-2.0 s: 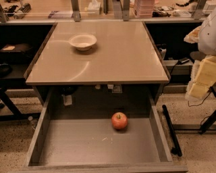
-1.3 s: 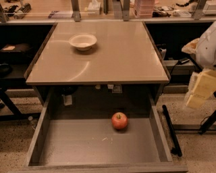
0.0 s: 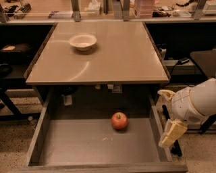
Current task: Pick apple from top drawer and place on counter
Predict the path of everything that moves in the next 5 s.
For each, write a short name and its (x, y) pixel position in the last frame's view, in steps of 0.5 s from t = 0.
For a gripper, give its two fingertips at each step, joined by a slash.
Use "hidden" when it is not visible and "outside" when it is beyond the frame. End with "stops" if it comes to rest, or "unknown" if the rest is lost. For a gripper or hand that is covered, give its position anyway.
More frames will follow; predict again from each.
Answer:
robot gripper: (160, 146)/(158, 92) (152, 143)/(152, 96) (145, 140)/(146, 100) (137, 138)/(138, 102) (130, 139)/(128, 101) (126, 140)/(122, 101) (127, 140)/(124, 101) (125, 140)/(123, 102) (123, 139)/(121, 102) (120, 136)/(119, 105) (117, 130)/(118, 111)

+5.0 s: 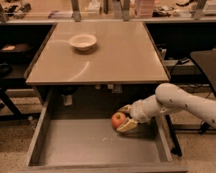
red apple: (119, 121) (119, 121) (119, 122) (119, 119) (120, 109) (122, 84) (123, 73) (127, 68) (124, 64) (118, 61) (111, 57)
robot gripper: (117, 130)/(118, 111) (117, 131)/(117, 112) (116, 131)/(116, 113) (117, 129)/(116, 110) (118, 121)/(117, 100) (120, 97)/(120, 74) (119, 86)/(120, 62) (124, 80)/(125, 57) (121, 75)/(122, 54) (115, 70)/(116, 52) (108, 66)/(110, 50)

